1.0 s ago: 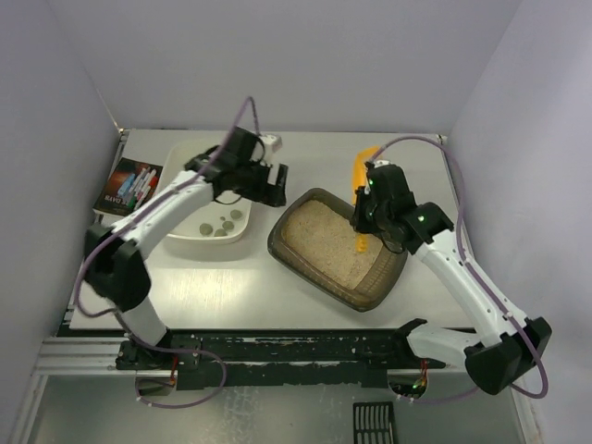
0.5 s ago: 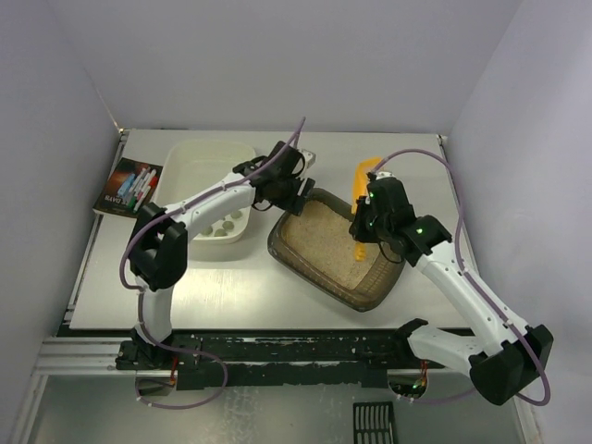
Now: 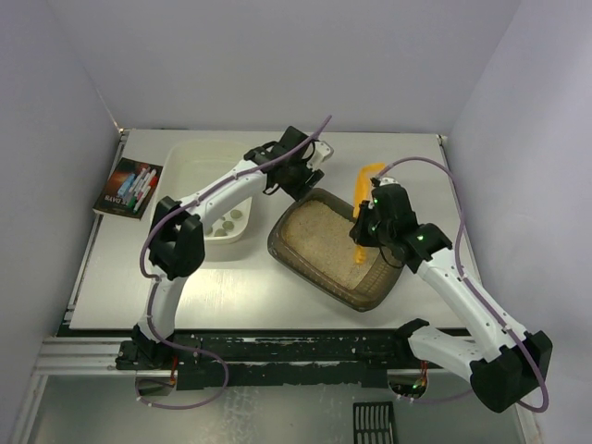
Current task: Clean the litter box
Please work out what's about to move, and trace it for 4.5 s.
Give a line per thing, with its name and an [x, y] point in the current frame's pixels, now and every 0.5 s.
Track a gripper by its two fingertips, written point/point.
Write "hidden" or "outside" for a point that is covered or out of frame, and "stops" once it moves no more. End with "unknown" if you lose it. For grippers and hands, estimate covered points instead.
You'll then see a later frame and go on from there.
brown litter box with sand: [337, 249] [326, 255] [313, 260] [306, 246] [313, 227] stops
yellow slotted scoop: [365, 206] [367, 207] [368, 209] [365, 214] [360, 214] [339, 209] [318, 204] [311, 209] [306, 212] [302, 216]
left gripper: [306, 197]/[298, 201] [300, 200]/[293, 205] [293, 203]/[288, 209] [298, 189]/[297, 196] [305, 173]/[302, 182] [284, 161]/[273, 162] [263, 149]/[244, 142] [233, 158]/[212, 151] [211, 169]/[188, 163] [188, 179]/[164, 175]
right gripper: [354, 241]/[364, 243] [356, 241]/[365, 244] [357, 241]/[366, 244] [352, 243]/[361, 247] [345, 242]/[356, 248] [329, 237]/[340, 240] [313, 232]/[323, 233] [312, 226]/[326, 227] [314, 216]/[333, 219] [315, 207]/[340, 212]

